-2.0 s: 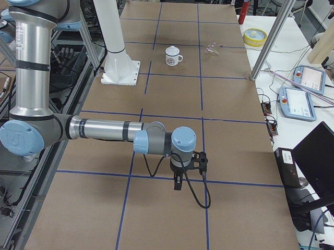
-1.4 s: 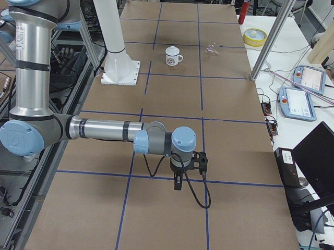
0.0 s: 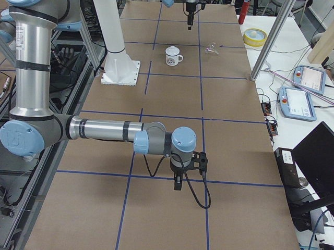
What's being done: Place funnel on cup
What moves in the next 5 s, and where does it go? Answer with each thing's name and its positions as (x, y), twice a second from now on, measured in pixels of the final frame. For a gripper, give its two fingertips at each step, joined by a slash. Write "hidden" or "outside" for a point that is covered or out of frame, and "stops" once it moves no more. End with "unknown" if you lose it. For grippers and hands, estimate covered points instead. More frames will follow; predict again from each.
white cup lid with knob: (172, 50) (172, 50) (172, 50) (172, 50) (172, 49) (174, 48) (177, 47) (181, 45) stops
robot's left gripper: (191, 28)/(189, 32) (176, 41)/(176, 46) (172, 45)/(173, 51) (172, 48)/(173, 52) (173, 49)/(173, 51) (173, 42)/(174, 44) (179, 36)/(179, 39) (181, 43)/(181, 45) (181, 45)/(181, 48) (184, 39)/(185, 44) (195, 38)/(200, 40)

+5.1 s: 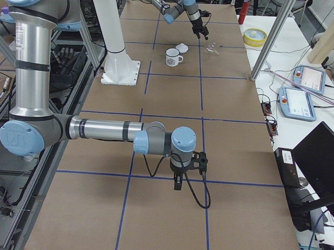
clear funnel: (211, 49) (211, 49) (211, 49) (210, 47) (204, 36) (198, 25) (189, 29) (179, 37) (170, 45) (171, 50) (172, 51)
robot's left gripper: (198, 40)/(205, 42) (208, 46)/(216, 46) (210, 48)/(217, 48) (215, 47)/(215, 47) (215, 38)/(215, 38) (204, 23)/(204, 23) (182, 33)/(182, 33) (172, 43)/(173, 43) (173, 48)/(173, 49) (174, 52)/(176, 55) (174, 48)/(178, 54)

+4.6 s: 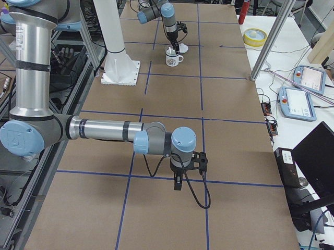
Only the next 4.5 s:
robot's left gripper: (174, 52)/(176, 55) (174, 48)/(178, 54) (190, 33)/(192, 37) (203, 5)/(201, 10) outside/(191, 2) outside stops

